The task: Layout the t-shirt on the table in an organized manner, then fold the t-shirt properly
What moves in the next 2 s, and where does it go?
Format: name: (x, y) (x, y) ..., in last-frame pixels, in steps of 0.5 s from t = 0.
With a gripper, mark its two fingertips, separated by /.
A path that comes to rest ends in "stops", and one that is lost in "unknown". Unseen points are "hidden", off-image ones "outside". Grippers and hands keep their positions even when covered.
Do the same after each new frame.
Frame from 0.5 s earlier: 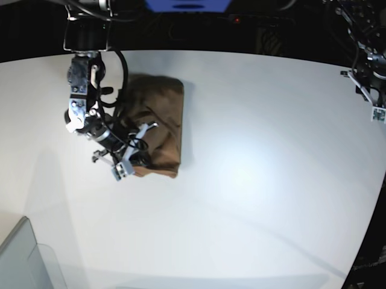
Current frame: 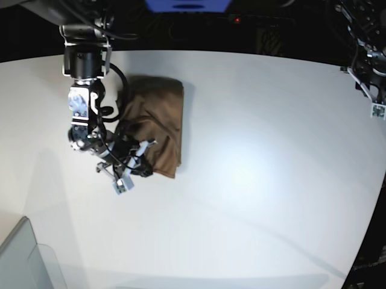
robot's left gripper: (379, 96)/(366, 93) (385, 92)/(372, 89) (357, 64)/(356, 64) (310, 24)/(310, 24) (255, 12)/(255, 12)
robot's right gripper: (150, 170)/(150, 171) (126, 200)/(125, 200) (41, 133)/(40, 133) (11, 35)/(11, 35) (82, 13)/(81, 12)

